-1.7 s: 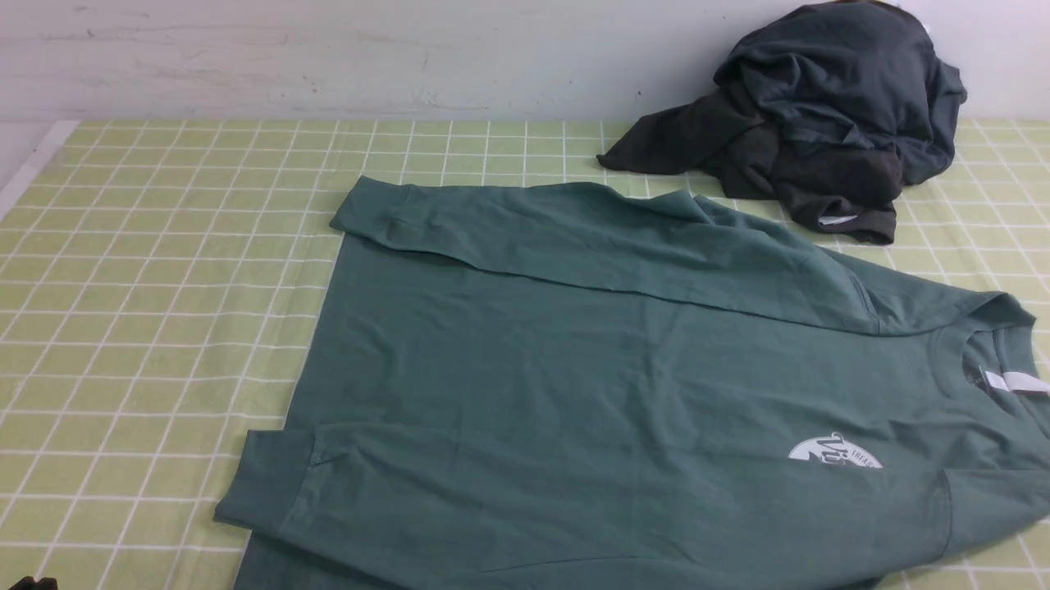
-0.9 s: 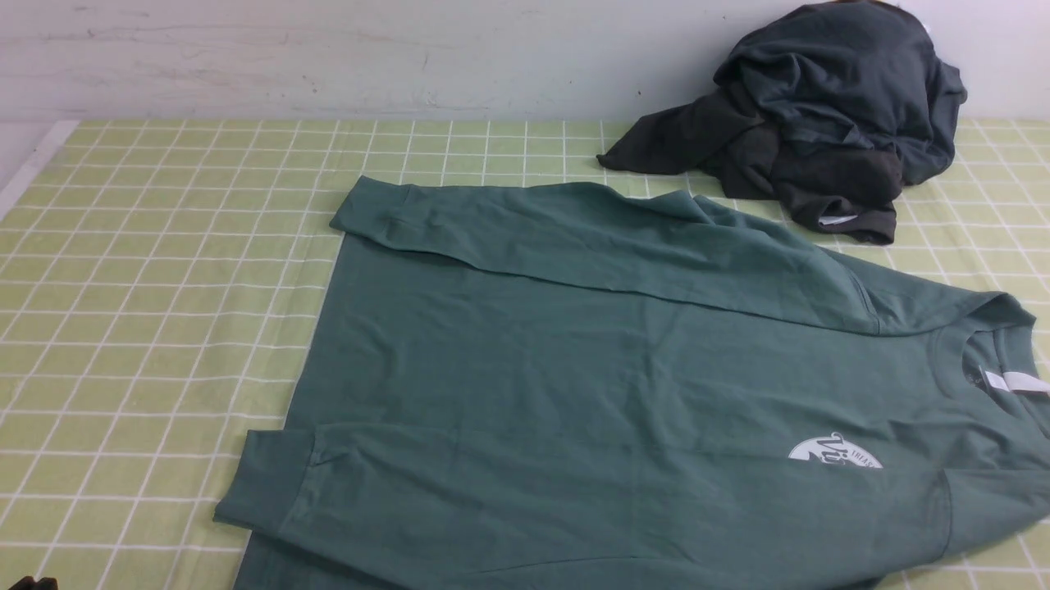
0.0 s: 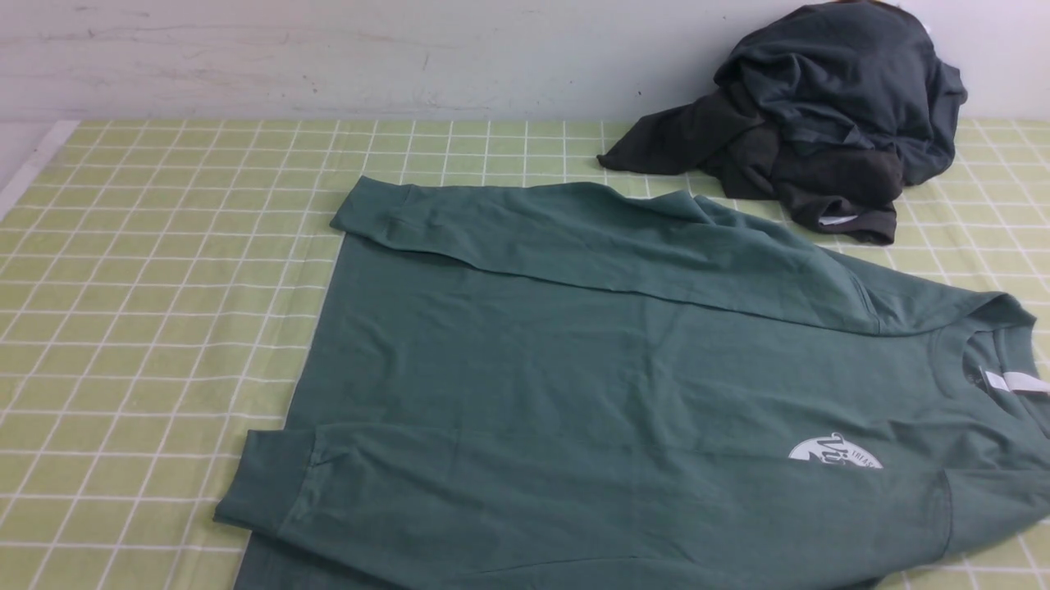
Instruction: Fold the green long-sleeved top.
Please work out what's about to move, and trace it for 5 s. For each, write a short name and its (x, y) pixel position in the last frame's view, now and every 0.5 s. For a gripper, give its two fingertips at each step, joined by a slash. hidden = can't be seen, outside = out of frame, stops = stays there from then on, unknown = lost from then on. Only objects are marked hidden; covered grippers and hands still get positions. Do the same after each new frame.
robot's left gripper: outside outside (174, 492)/(177, 492) (246, 441)/(285, 443) (290, 415)/(295, 415) (316, 241)/(321, 242) (331, 213)/(368, 217) (367, 216)/(371, 217) (340, 266)/(344, 267) (276, 430)/(301, 444) outside
robot's right gripper: outside outside outside (870, 505)/(870, 505) (869, 503)/(869, 503) (866, 498)/(866, 498) (864, 494)/(864, 494) (862, 496)/(862, 496) (875, 507)/(875, 507) (867, 511)/(867, 511) (862, 511)/(862, 511)

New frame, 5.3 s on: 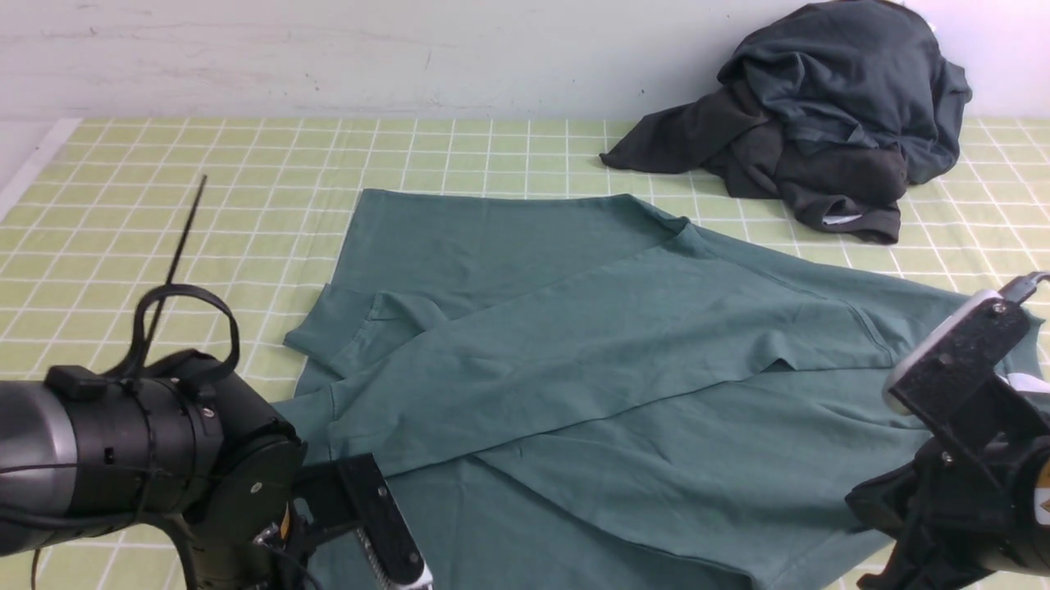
green long-sleeved top: (633, 405) (633, 405) (630, 406) (632, 367) (637, 333) (642, 299) (647, 291) (651, 290) (655, 289) (623, 280) (578, 286)
robot's left gripper: outside outside outside (268, 497)/(268, 497) (354, 172)/(354, 172) (338, 164)/(382, 174) (287, 62)/(301, 67) (206, 306)/(206, 306) outside (19, 410)/(19, 410) (28, 408)/(28, 408)
robot's right gripper: (863, 505)/(863, 505) (892, 545)/(900, 520) (865, 569)/(860, 531) (884, 453)/(884, 451) (845, 217)/(847, 216) (863, 216)/(899, 199) (973, 230)/(1018, 232) (1018, 326)/outside (1038, 326)/(1043, 327) (877, 86)/(882, 86) (470, 221)/(474, 221)

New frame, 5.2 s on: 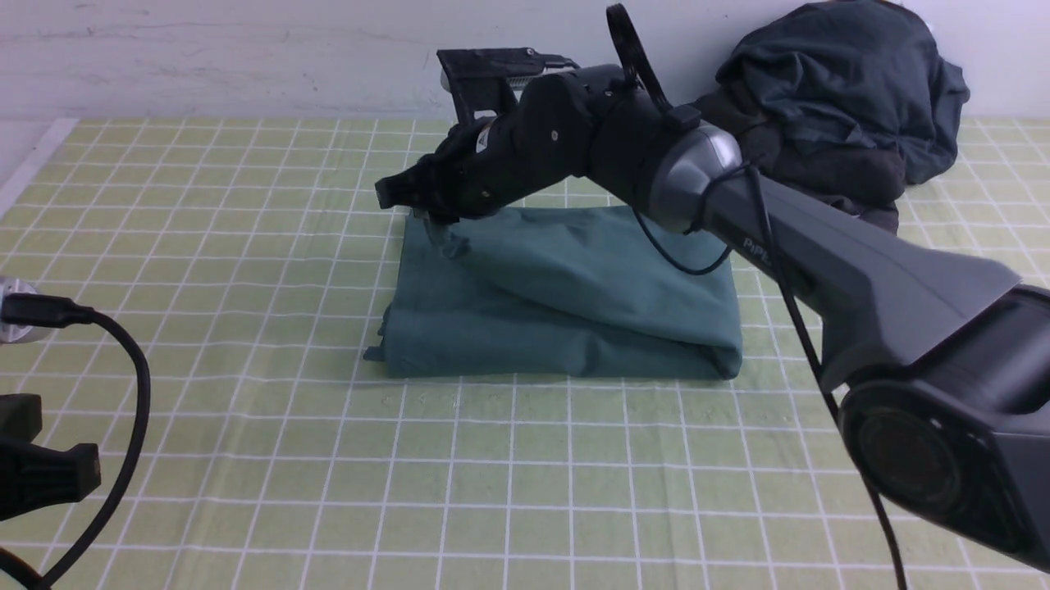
robot's left gripper: (30, 409)/(31, 409) (41, 413)/(41, 413) outside outside outside outside outside outside outside (66, 582)/(66, 582) outside
robot's right gripper: (418, 207)/(429, 206) (406, 261)/(435, 256) (427, 124)/(427, 124) (749, 29)/(749, 29) (885, 368)/(885, 368) (876, 449)/(876, 449) outside outside stops

